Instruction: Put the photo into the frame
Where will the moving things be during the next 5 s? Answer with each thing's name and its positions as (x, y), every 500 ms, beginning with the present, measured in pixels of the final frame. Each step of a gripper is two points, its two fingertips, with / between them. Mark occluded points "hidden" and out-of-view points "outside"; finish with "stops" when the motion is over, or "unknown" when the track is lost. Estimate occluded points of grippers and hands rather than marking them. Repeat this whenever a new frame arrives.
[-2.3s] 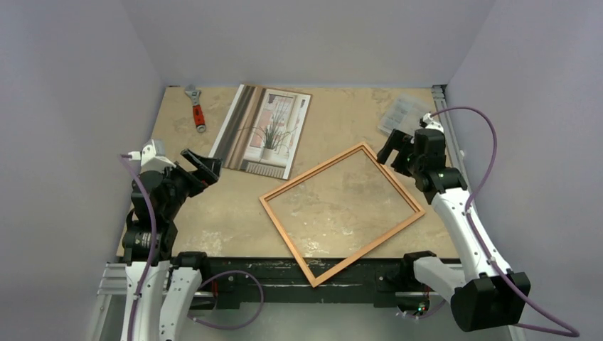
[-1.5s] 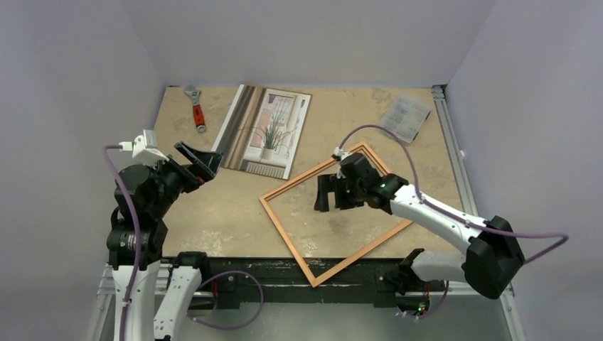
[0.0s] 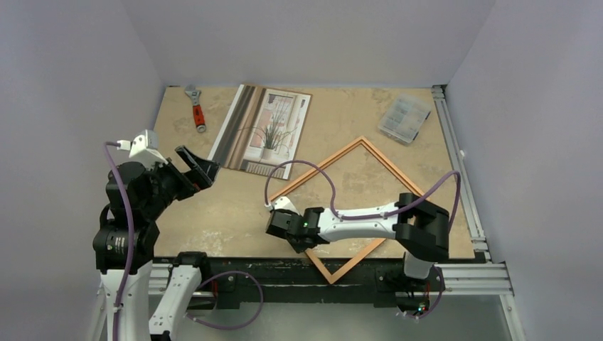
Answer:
wooden picture frame: (348, 204) (351, 202) (354, 201) (354, 201) (354, 201) (354, 200) (351, 197) (343, 184) stops
robot's left gripper: (193, 173)/(217, 162) (214, 177)/(236, 166) (237, 187)/(255, 177) (260, 190)/(283, 186) (262, 187)/(287, 186) (258, 177)/(284, 178) (256, 175)/(282, 175) (251, 176)/(277, 177) (251, 176)/(277, 177) (251, 173)/(277, 173) (248, 165)/(273, 165)
robot's right gripper: (299, 243)/(301, 242) (315, 248)/(318, 244) (301, 243)/(319, 228) (325, 208)/(345, 209) (379, 197)/(401, 212) (389, 208)/(409, 225) (394, 207)/(400, 211) (392, 187)/(395, 188) (380, 179)/(398, 185) (378, 198)/(395, 203) (374, 204)/(390, 210)

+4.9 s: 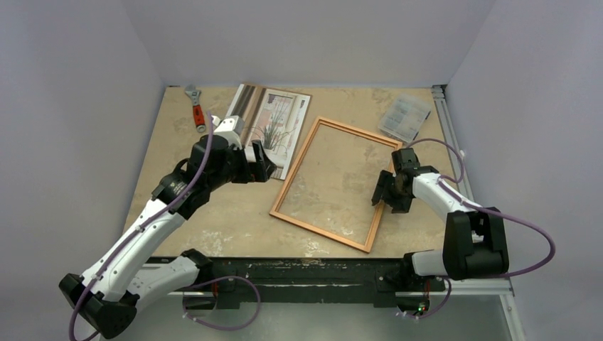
wooden picture frame: (339, 182) (339, 182) (339, 182) (339, 182) (340, 181) (342, 178) (341, 174) (340, 170) (336, 167) (330, 164) (324, 162)
robot's left gripper: (248, 165)/(274, 165) (234, 162)/(260, 160) (249, 166)/(275, 165) (274, 179)/(299, 179) (277, 177)/(302, 178) (293, 183)/(317, 186) (338, 190)/(360, 194) (364, 201)/(382, 203) (373, 205)/(387, 207) (376, 206)/(380, 207) (371, 197)/(375, 199)
robot's right gripper: (374, 204)/(390, 210) (373, 202)/(390, 208) (372, 198)/(389, 206) (376, 202)/(391, 209) (385, 182)/(393, 187) (387, 181)/(390, 182) (392, 175)/(395, 176) (389, 174)/(391, 176) (385, 173)/(387, 175) (383, 170)/(386, 172) (374, 149)/(395, 161)

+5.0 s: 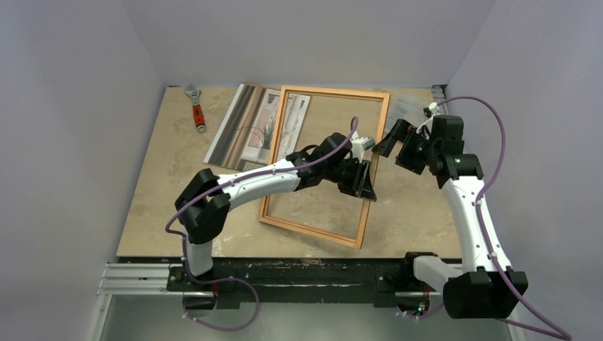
wooden picture frame: (323, 162) (321, 162) (320, 163) (328, 167) (330, 168) (331, 169) (330, 171) (328, 175) (328, 178) (325, 182) (323, 190)
robot's left gripper: (370, 196)/(375, 198) (363, 197)/(368, 199) (357, 201)/(361, 203) (335, 172)/(360, 186) (350, 176)/(372, 197) (341, 169)/(359, 185) (349, 178)/(352, 182) (345, 173)/(349, 177) (346, 173)/(349, 177) (349, 170)/(362, 187) (343, 164)/(369, 191)
robot's right gripper: (374, 148)/(395, 160) (366, 138)/(375, 145) (368, 137)/(369, 138) (380, 142)/(382, 144) (384, 142)/(385, 145) (383, 142)/(385, 145) (381, 144)/(382, 146) (376, 139)/(380, 144) (375, 141)/(378, 144) (373, 147)/(375, 149) (378, 164)/(380, 166)

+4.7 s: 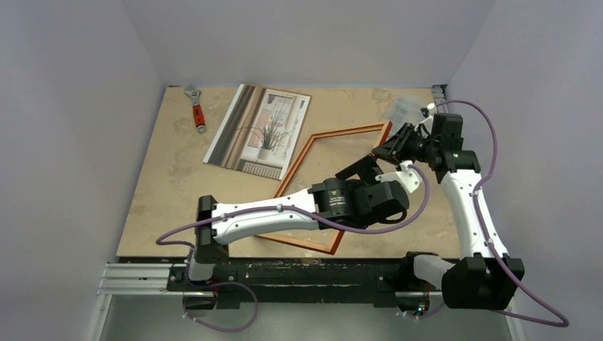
wooden picture frame: (323, 187) (324, 194) (325, 201) (327, 205) (336, 198) (345, 192) (350, 193) (354, 195) stops
robot's left gripper: (353, 171)/(373, 198) (324, 152)/(352, 175) (290, 159)/(318, 168) (256, 199)/(281, 199) (284, 197)/(306, 197) (297, 200)/(319, 199) (303, 203)/(325, 201) (303, 203)/(327, 201) (301, 202)/(326, 200) (305, 203)/(327, 200) (284, 189)/(307, 184)
robot's right gripper: (374, 151)/(376, 153) (384, 169)/(384, 169) (384, 173)/(391, 177) (377, 205)/(385, 210) (375, 197)/(382, 202) (383, 169)/(391, 173) (383, 172)/(399, 179) (385, 172)/(401, 179) (388, 177)/(405, 184) (387, 176)/(404, 183) (361, 162)/(378, 166)

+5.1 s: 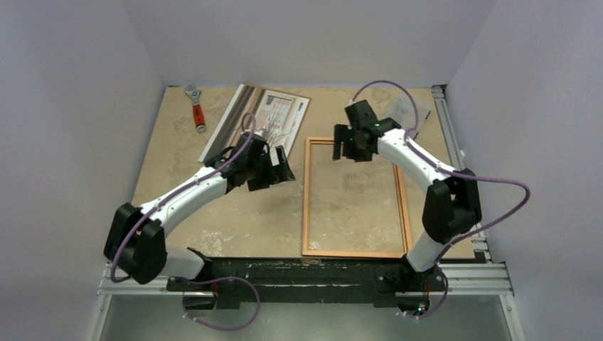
robot's left gripper: (270, 185)/(293, 178) (217, 169)/(242, 160) (209, 170)/(236, 162) (213, 173)/(240, 165) (229, 173)/(251, 167) (246, 169)/(258, 164) (255, 167)/(263, 164) (262, 174)/(268, 172) (274, 192)/(280, 191) (254, 176)/(267, 171) (260, 159)/(260, 159)
robot's right gripper: (336, 158)/(354, 160) (268, 167)/(283, 164) (261, 175)/(274, 171) (272, 200)/(283, 196) (280, 190)/(292, 190) (277, 170)/(287, 174) (273, 166)/(281, 171) (276, 170)/(279, 172) (279, 183)/(281, 185) (281, 176)/(287, 179) (281, 164)/(288, 168)

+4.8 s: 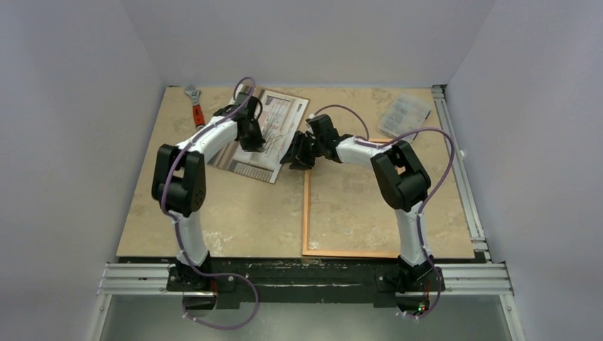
robot's left gripper: (261, 150)/(261, 150) (261, 164)/(261, 164) (266, 182)/(266, 182) (270, 190)/(270, 190) (248, 169)/(265, 161) (205, 142)/(225, 132) (186, 152)/(205, 142) (190, 154)/(212, 143) (197, 152)/(221, 145) (211, 167)/(235, 166) (219, 169)/(244, 166)

